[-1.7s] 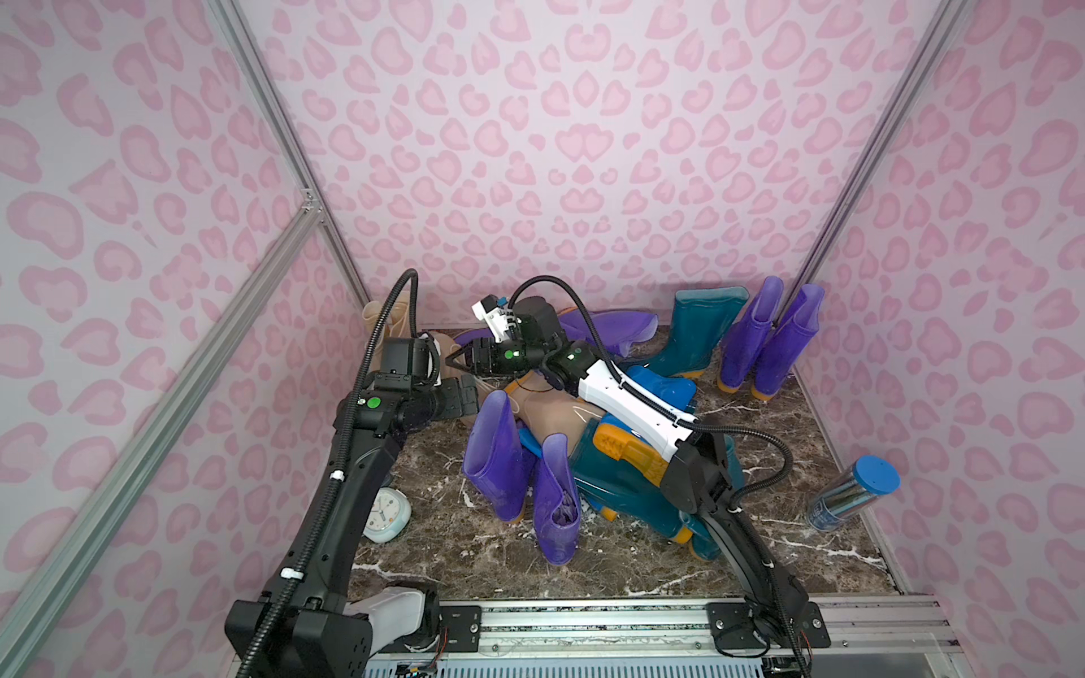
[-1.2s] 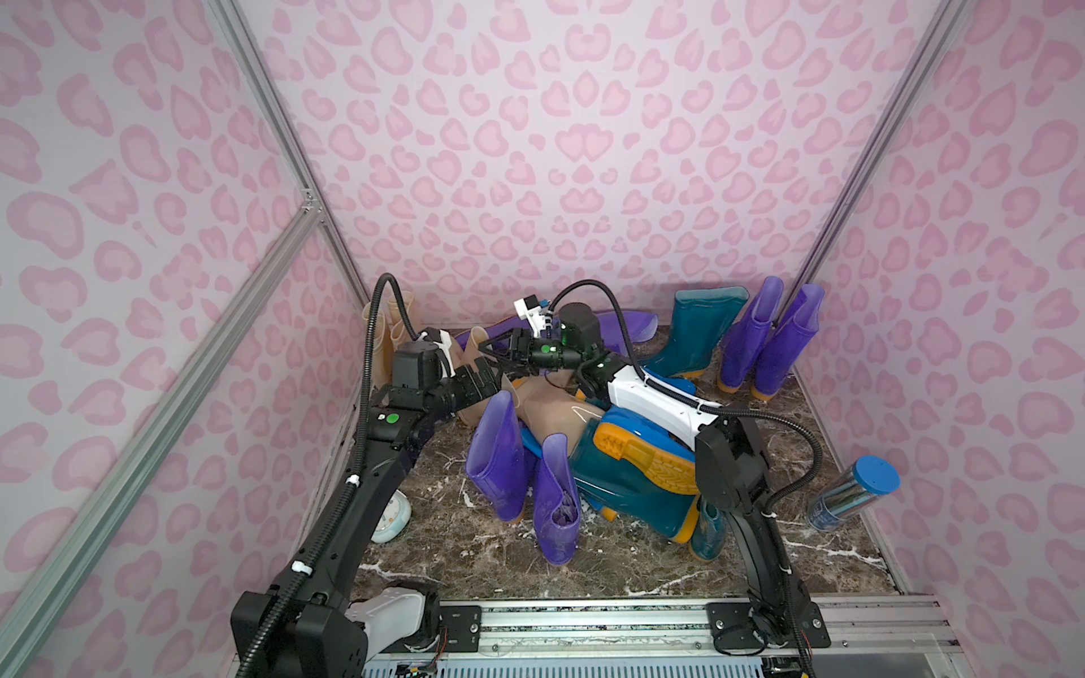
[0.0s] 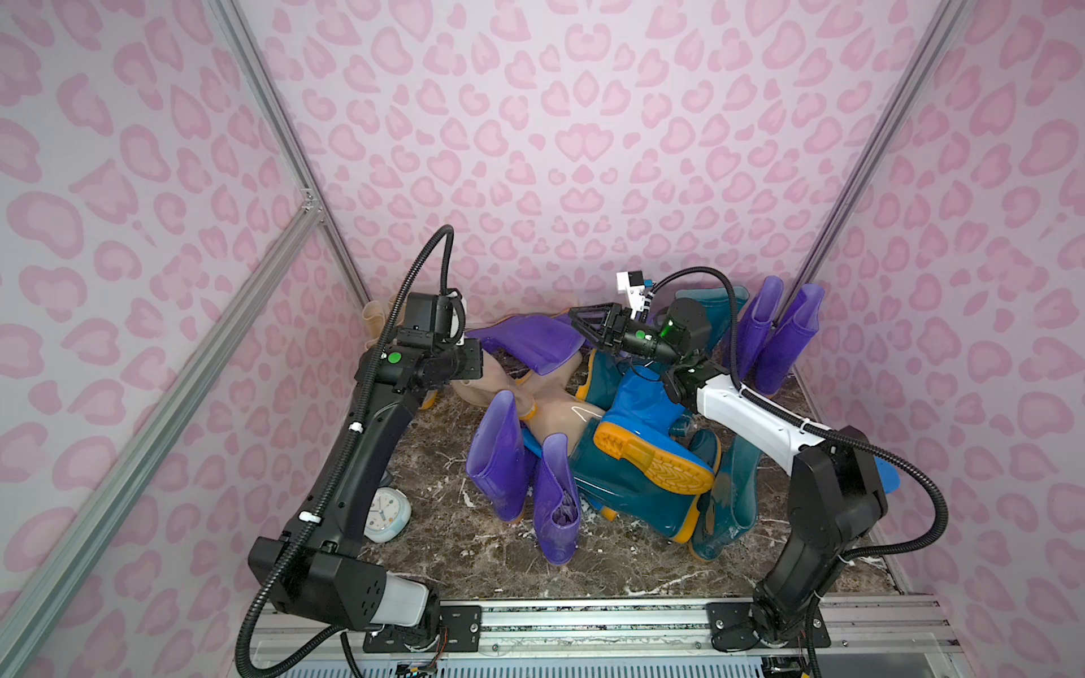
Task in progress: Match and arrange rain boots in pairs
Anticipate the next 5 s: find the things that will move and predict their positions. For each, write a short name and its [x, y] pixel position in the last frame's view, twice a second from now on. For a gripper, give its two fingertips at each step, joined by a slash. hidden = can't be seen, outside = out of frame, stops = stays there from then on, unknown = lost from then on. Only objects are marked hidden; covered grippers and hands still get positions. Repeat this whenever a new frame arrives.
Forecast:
beige rain boot: [466, 380] [439, 414] [439, 443] [431, 451] stops
robot's left gripper: [469, 356]/[472, 356] [436, 378]/[438, 378] [428, 419]/[430, 419] [399, 421]/[432, 420] [466, 358]/[501, 361] [498, 353]/[528, 358] [513, 366]/[539, 370] [513, 372]/[539, 376] [513, 375]/[536, 380] [510, 384]/[535, 390] [502, 381]/[533, 390]
robot's right gripper: [570, 310]/[572, 320] [582, 327]/[586, 334] [581, 334]/[585, 342] [589, 341]/[605, 345] [582, 361]/[606, 357] [579, 371]/[605, 365] [568, 411]/[594, 400] [569, 423]/[587, 411] [569, 401]/[570, 401] [534, 373]/[541, 370] [538, 332]/[547, 334]

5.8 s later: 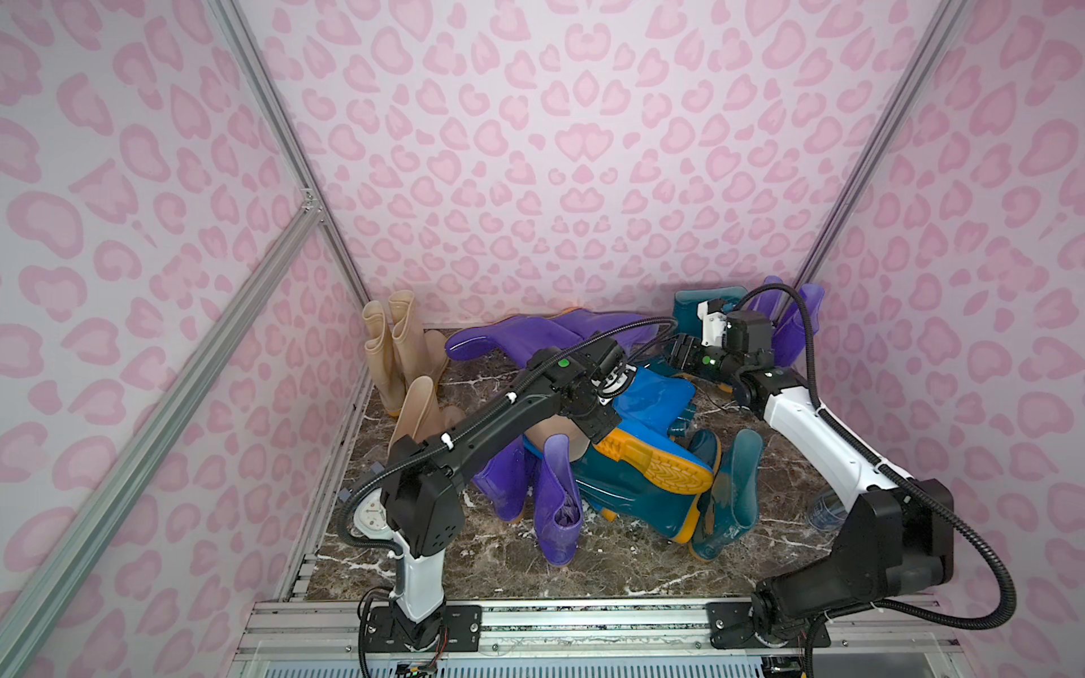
beige rain boot: [556, 420] [556, 409] [550, 392] [541, 376] [542, 376] [542, 376] [536, 368] [530, 363] [507, 355] [477, 349] [472, 359]
robot's left gripper: [583, 407]/[606, 432] [584, 409]/[590, 415] [550, 363]/[553, 365] [533, 344]/[558, 354] [518, 329]/[557, 350] [521, 344]/[554, 370] [524, 360]/[526, 361] [512, 341]/[513, 342] [491, 328]/[493, 328] [454, 318]/[456, 318] [454, 335]/[456, 335]
robot's right gripper: [656, 346]/[675, 352] [658, 347]/[676, 353] [642, 346]/[659, 350] [635, 347]/[652, 351] [628, 346]/[646, 349] [626, 347]/[644, 349] [623, 347]/[641, 348] [591, 353]/[614, 349] [580, 351]/[604, 346] [499, 403]/[529, 388] [472, 418]/[506, 403]

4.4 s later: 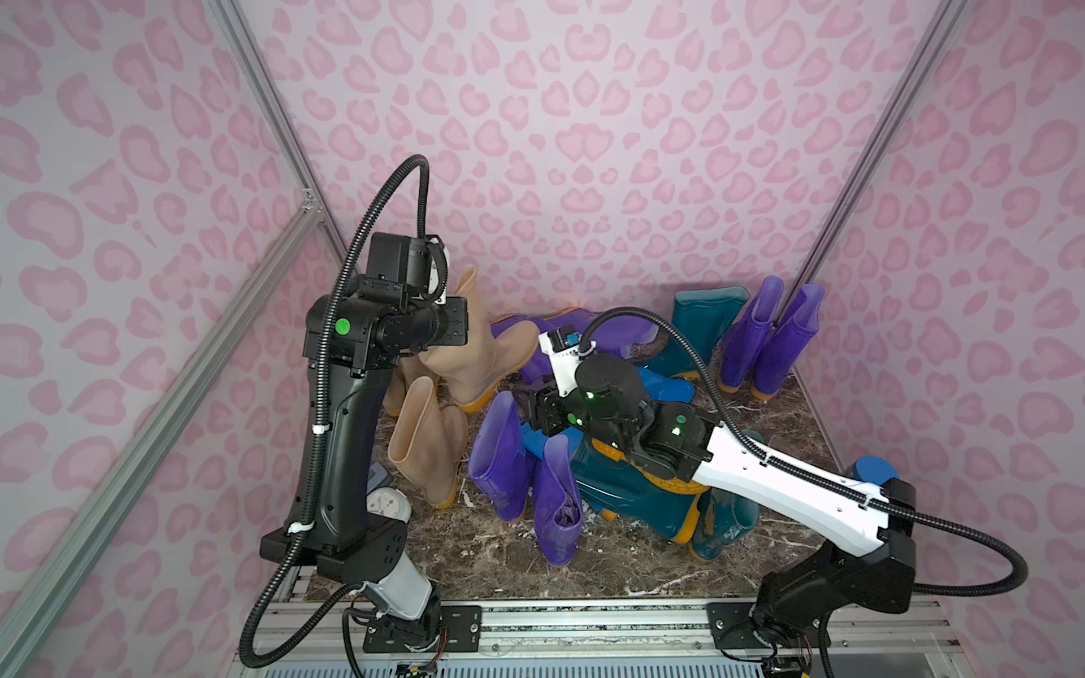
beige rain boot: [478, 347] [473, 357] [470, 368] [475, 391] [468, 429] [472, 444] stops
short purple rain boot: [498, 456] [502, 456] [509, 455] [528, 452] stops
robot's left gripper: [455, 319]/[457, 319] [453, 329]/[455, 329] [453, 337]/[455, 337] [452, 368]/[454, 367] [453, 412]/[455, 411] [452, 425]/[454, 424] [435, 419]/[437, 419] [461, 433]/[463, 432] [474, 424]/[486, 422] [432, 404]/[485, 399] [431, 426]/[464, 424]
robot's right gripper: [515, 390]/[543, 378] [473, 419]/[507, 404] [509, 413]/[510, 413] [547, 408]/[547, 408] [552, 407]/[552, 407] [552, 409]/[552, 408] [570, 399]/[571, 398] [558, 416]/[559, 416] stops

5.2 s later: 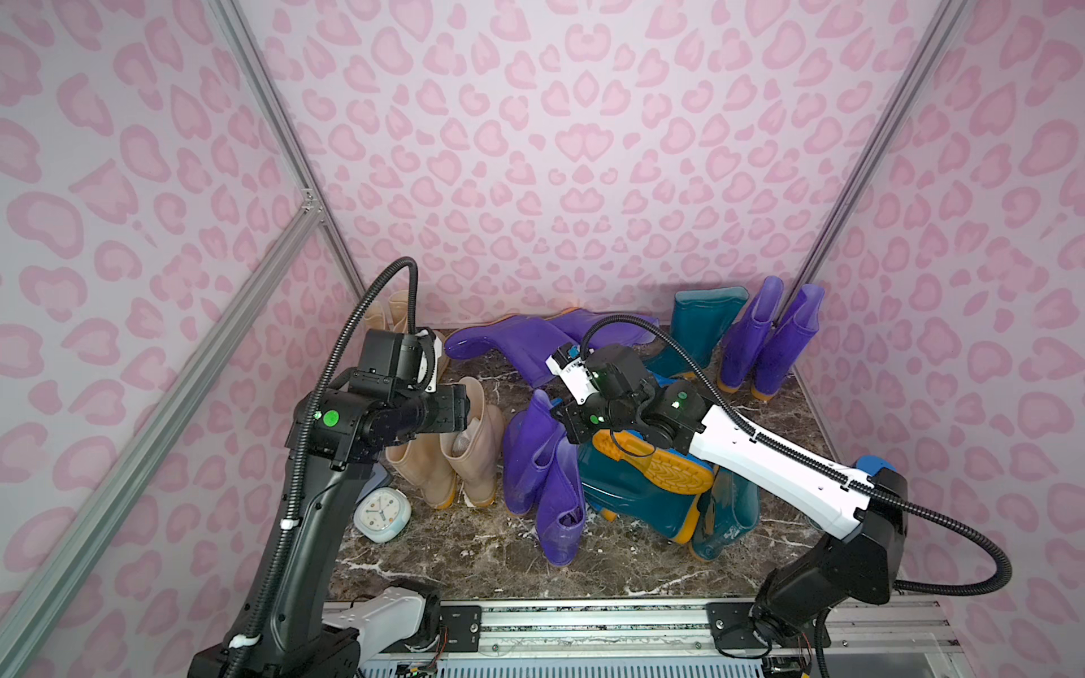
beige rain boot: [473, 447] [473, 447] [465, 428] [457, 430] [450, 437] stops
robot's left gripper: [429, 406]/[468, 405] [431, 424]/[446, 422] [434, 397]/[436, 397] [417, 405]/[420, 405] [420, 412]/[435, 410] [425, 351]/[456, 346] [488, 340]/[513, 339] [482, 353]/[508, 353] stops
robot's right gripper: [553, 412]/[554, 411] [552, 412]/[553, 412] [552, 414]/[552, 414] [549, 415]/[550, 415] [536, 421]/[537, 420] [541, 379]/[557, 368] [575, 336]/[597, 334] [557, 355]/[577, 363] [546, 355]/[553, 360] [533, 325]/[534, 325] [512, 303]/[520, 307]

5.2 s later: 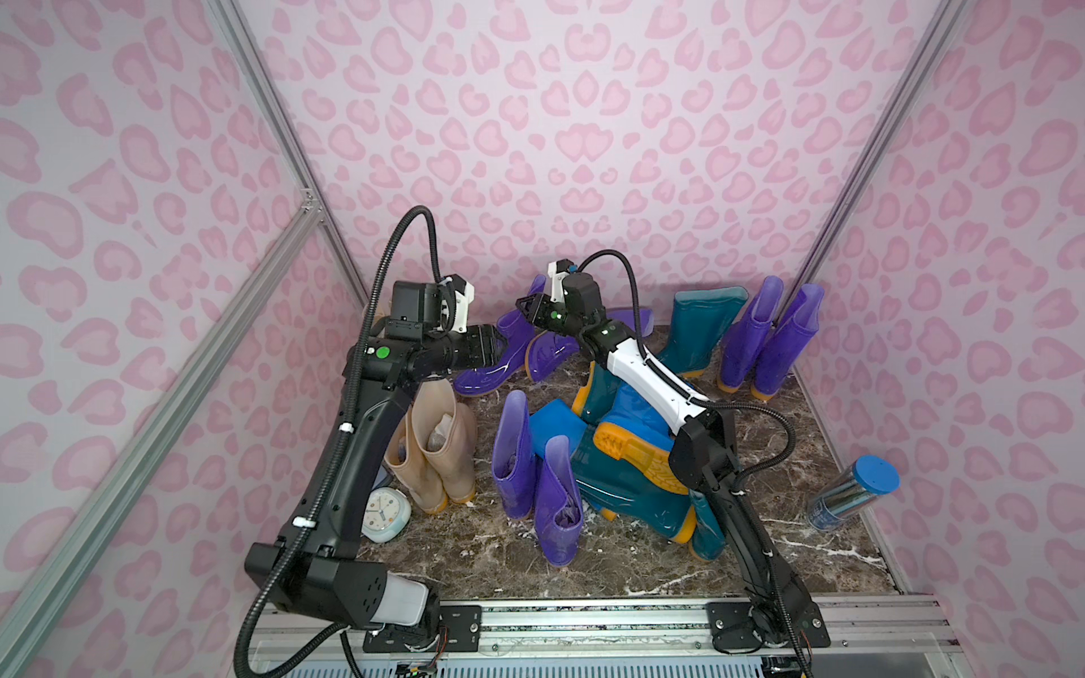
robot's left gripper: [480, 346]/[506, 343] [480, 321]/[504, 307] [508, 306]/[514, 277] [516, 308]/[509, 271] [506, 309]/[500, 275] [497, 300]/[489, 259] [496, 317]/[489, 278] [487, 298]/[481, 254] [486, 297]/[473, 255] [498, 291]/[481, 249] [502, 297]/[490, 255]
robot's right gripper: [515, 302]/[523, 305] [536, 282]/[547, 285] [602, 319]/[618, 323] [633, 330]/[651, 335] stops

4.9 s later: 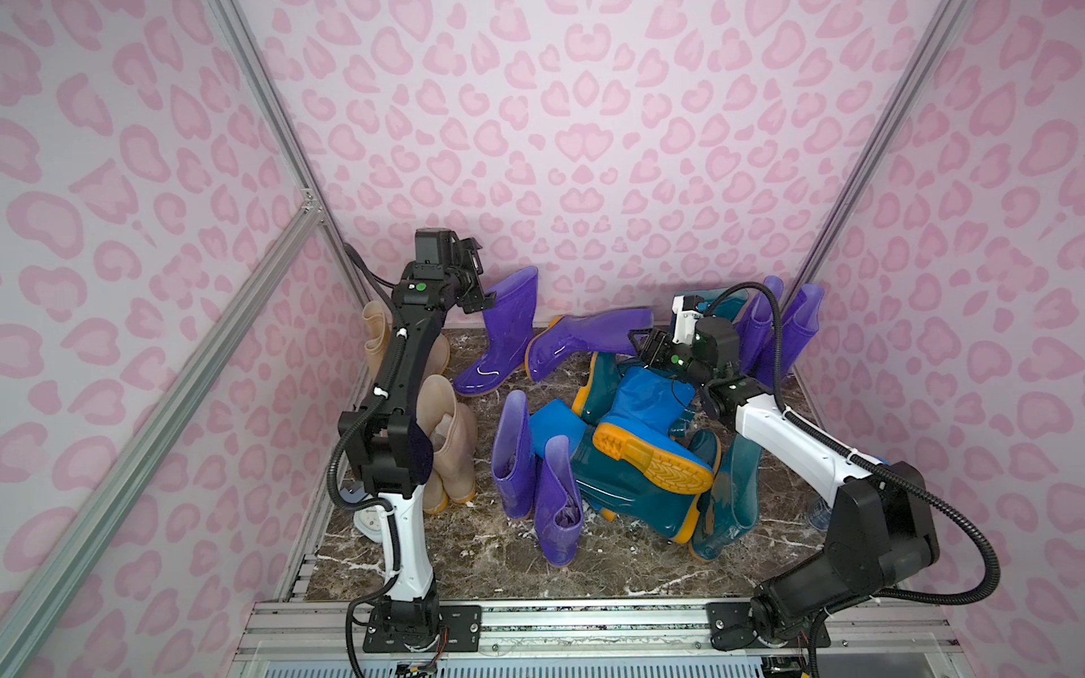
tall purple rain boot: [502, 336] [502, 336] [502, 336] [501, 335] [503, 321] [518, 307] [544, 319] [571, 331] [582, 329] [589, 322] [595, 317]
robot's left gripper: [496, 291]/[483, 248] [496, 300]/[483, 256] [507, 322]/[494, 281] [501, 322]/[489, 284] [502, 281]/[502, 278] [521, 265]/[521, 263] [548, 266]/[548, 264] [577, 285]/[578, 283] [566, 301]/[572, 262] [554, 302]/[564, 261] [557, 312]/[570, 272]
robot's right gripper: [630, 333]/[647, 338] [624, 333]/[641, 338] [619, 331]/[637, 336] [623, 330]/[642, 335] [629, 321]/[649, 323] [596, 319]/[619, 313] [600, 323]/[628, 302] [599, 314]/[618, 292] [611, 315]/[612, 314] [597, 308]/[598, 308] [581, 323]/[582, 323]

